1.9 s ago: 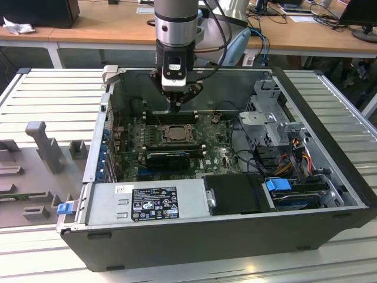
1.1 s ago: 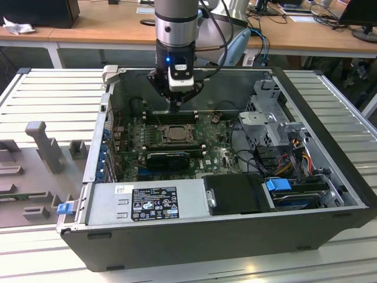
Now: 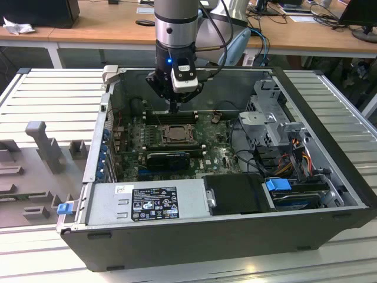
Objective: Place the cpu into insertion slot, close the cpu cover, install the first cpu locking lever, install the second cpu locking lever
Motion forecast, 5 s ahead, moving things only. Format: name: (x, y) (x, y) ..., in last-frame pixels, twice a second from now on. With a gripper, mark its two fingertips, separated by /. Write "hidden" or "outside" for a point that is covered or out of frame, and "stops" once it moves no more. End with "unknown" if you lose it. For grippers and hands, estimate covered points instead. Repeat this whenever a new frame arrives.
gripper: (174, 119)/(174, 119) (174, 119)/(174, 119) (174, 119)/(174, 119) (174, 119)/(174, 119) (174, 119)/(174, 119) (174, 119)/(173, 119) (173, 119)/(173, 119) (173, 119)/(172, 119) (164, 120)/(164, 120) (155, 121)/(154, 121) (148, 121)/(148, 121)

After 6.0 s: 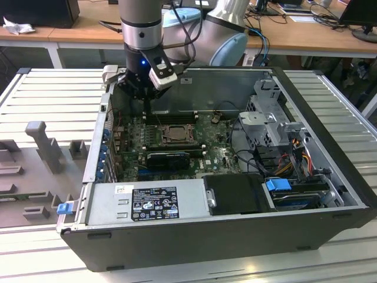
metal cpu locking lever: (156, 116) (157, 116) (159, 116) (161, 116) (164, 116) (173, 119) stops
gripper: (147, 117)/(146, 117) (147, 116)/(147, 116) (153, 116)/(153, 116) (157, 116)/(157, 116) (160, 116)/(159, 116) (163, 116)/(163, 116) (167, 116)/(167, 116) (170, 116)/(170, 116) (172, 116)/(172, 116) (175, 115)/(174, 115) (177, 116)/(176, 116)

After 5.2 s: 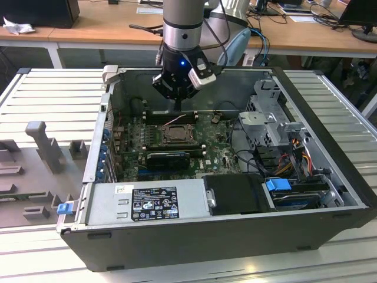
gripper: (178, 116)/(177, 116) (179, 116)/(179, 116) (182, 115)/(181, 115) (182, 115)/(182, 115) (181, 115)/(180, 115) (177, 116)/(177, 116) (177, 119)/(177, 119) (177, 121)/(177, 121) (179, 121)/(179, 121) stops

